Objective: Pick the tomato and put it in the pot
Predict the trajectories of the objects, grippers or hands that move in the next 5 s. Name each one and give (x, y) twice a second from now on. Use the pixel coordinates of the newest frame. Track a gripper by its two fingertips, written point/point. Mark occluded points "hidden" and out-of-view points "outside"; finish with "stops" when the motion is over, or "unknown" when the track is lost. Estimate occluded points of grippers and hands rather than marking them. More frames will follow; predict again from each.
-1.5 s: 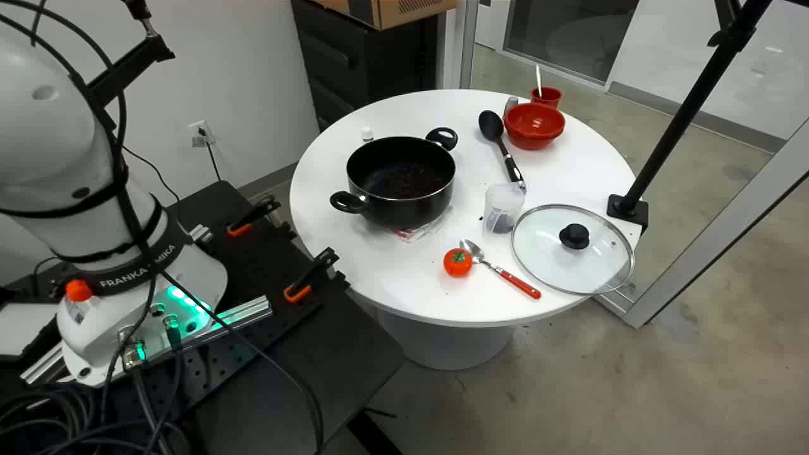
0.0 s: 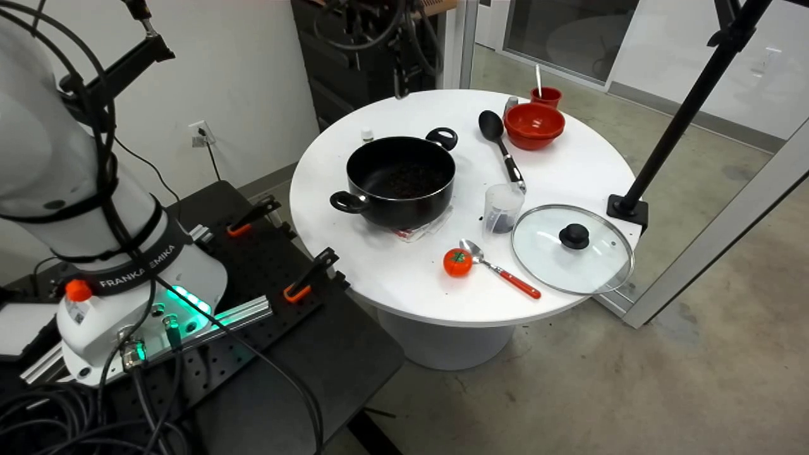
gripper: (404, 98)/(369, 73) (431, 183)/(404, 152) (446, 223)/(421, 192) (469, 239)/(436, 215) (477, 244)/(448, 218) (455, 254)/(433, 223) (459, 264)/(438, 232) (466, 264)/(444, 232) (471, 264)/(448, 235) (471, 273)/(447, 244) (469, 275)/(453, 255)

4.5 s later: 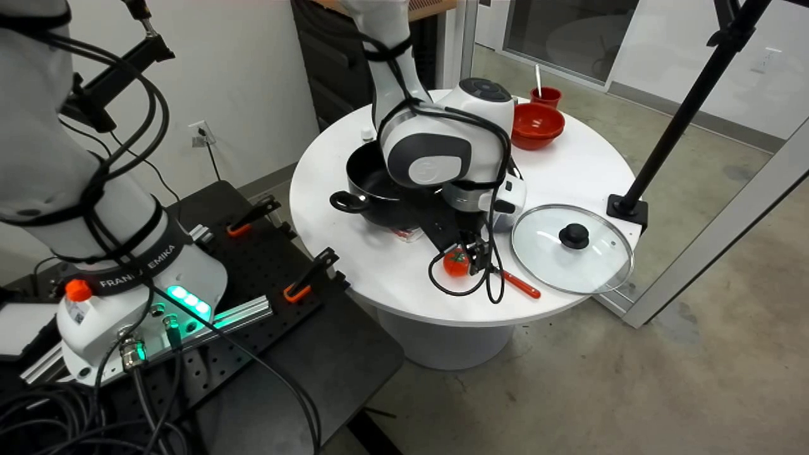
red tomato: (458, 262) (460, 264) (460, 226) (459, 185) (450, 131) (422, 112) (405, 118) (403, 160) (405, 185) (403, 199) (402, 202)
gripper: (471, 272)/(447, 244) (469, 275)/(453, 255) (467, 266)/(452, 247) (474, 213)/(457, 194) (465, 141)/(443, 124) (428, 98)/(405, 85) (421, 127)/(400, 115) (415, 168)/(396, 155) (420, 189)/(400, 180) (416, 204)/(395, 197) (417, 204)/(391, 195)

